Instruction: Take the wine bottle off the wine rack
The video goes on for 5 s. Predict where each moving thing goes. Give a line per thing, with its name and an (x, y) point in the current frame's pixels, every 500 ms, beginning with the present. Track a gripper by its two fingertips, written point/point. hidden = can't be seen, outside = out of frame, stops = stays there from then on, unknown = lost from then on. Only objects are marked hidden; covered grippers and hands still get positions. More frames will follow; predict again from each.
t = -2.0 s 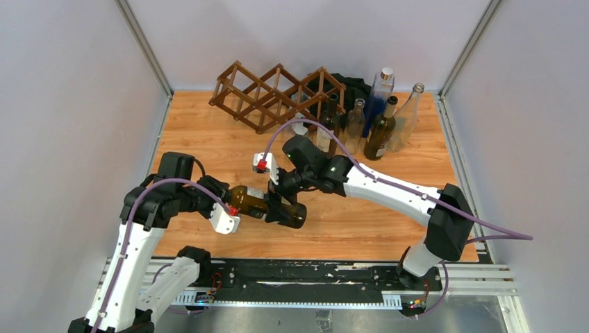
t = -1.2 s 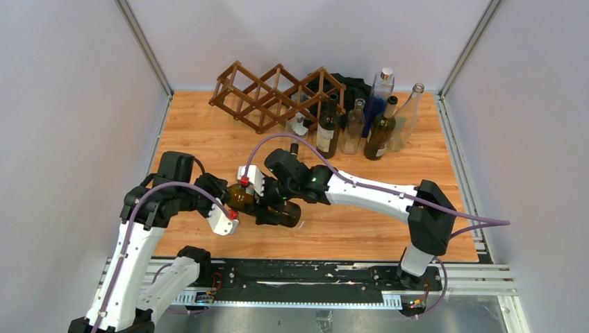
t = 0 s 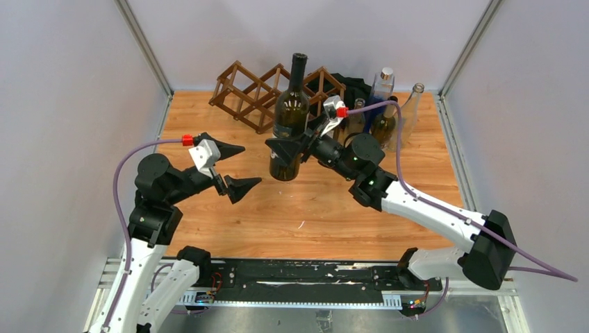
dark green wine bottle: (289, 127) (259, 133) (253, 134) (260, 143) (264, 143) (262, 144) (261, 146) (260, 153) (262, 155) (264, 155) (274, 156)
robot's left gripper: (246, 149)/(262, 177) (257, 153)/(268, 181) (264, 161)/(270, 185) (262, 166)/(268, 192) (259, 162)/(267, 189) (257, 160)/(266, 185) (256, 161)/(266, 185) (257, 165)/(266, 189) (257, 167)/(266, 191) (257, 168)/(266, 192) (252, 162)/(266, 187)
robot's right gripper: (266, 140)/(280, 127) (235, 151)/(247, 134) (229, 160)/(239, 139) (238, 169)/(246, 148) (245, 167)/(252, 145) (249, 159)/(255, 139) (255, 146)/(259, 125) (262, 131)/(265, 110) (267, 119)/(269, 104) (263, 122)/(266, 110) (272, 115)/(275, 109)

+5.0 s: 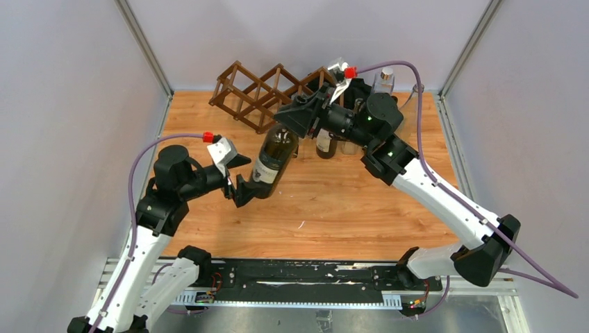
dark green wine bottle: (275, 156) (336, 162) (351, 152) (353, 148) (359, 148) stops
robot's left gripper: (251, 160)/(266, 185) (241, 154)/(260, 174) (238, 154)/(258, 174) (236, 154)/(257, 174) (233, 151)/(255, 169) (217, 140)/(243, 151) (211, 138)/(238, 148) stops
robot's right gripper: (274, 115)/(278, 110) (328, 126)/(337, 122) (346, 117)/(355, 115) (350, 114)/(359, 113) (350, 105)/(376, 103) (338, 87)/(367, 87) (284, 140)/(307, 137) (286, 139)/(305, 140) (287, 144)/(302, 145) (291, 142)/(299, 142) (287, 146)/(295, 146)

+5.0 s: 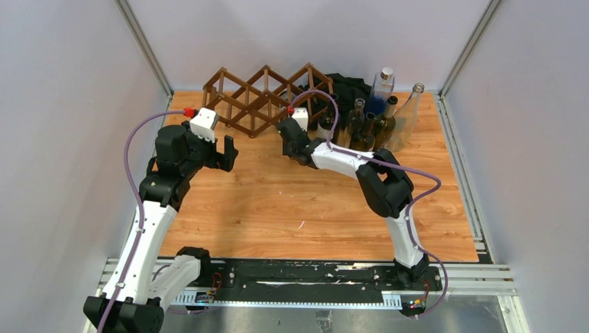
clear bottle with black cap: (292, 126) (290, 136) (291, 150) (286, 170) (278, 187) (272, 191) (267, 190) (267, 177) (266, 177) (279, 175) (307, 165)
robot's left gripper: (210, 140)/(237, 150) (212, 141)/(239, 151) (216, 141)/(242, 153) (230, 157)/(248, 179) (255, 176)/(262, 205) (261, 181)/(266, 209) (262, 186)/(265, 207) (273, 177)/(278, 196) (282, 184)/(281, 201) (279, 186)/(278, 210) (248, 159)/(261, 178)
robot's right gripper: (287, 147)/(295, 147) (290, 162)/(298, 162) (294, 178)/(303, 177) (299, 182)/(306, 181) (293, 198)/(300, 194) (282, 201)/(289, 197) (277, 199)/(288, 190) (279, 183)/(295, 167) (262, 183)/(274, 164) (258, 182)/(266, 166) (296, 167)/(313, 153)

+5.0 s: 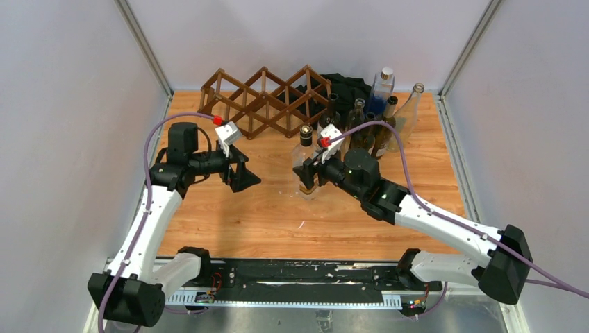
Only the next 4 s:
clear bottle with black cap: (306, 166) (318, 160) (323, 157) (325, 162) stops
robot's left gripper: (249, 160)/(261, 179) (242, 152)/(258, 168) (238, 146)/(256, 161) (223, 140)/(247, 151) (212, 134)/(238, 142) (217, 155)/(241, 162) (214, 159)/(239, 165) (209, 163)/(234, 167) (204, 159)/(230, 161)
robot's right gripper: (294, 167)/(311, 153) (308, 156)/(326, 147) (312, 154)/(331, 148) (313, 152)/(338, 146) (330, 153)/(357, 147) (388, 165)/(418, 174) (419, 176)/(443, 192) (409, 172)/(431, 182) (393, 169)/(419, 173)

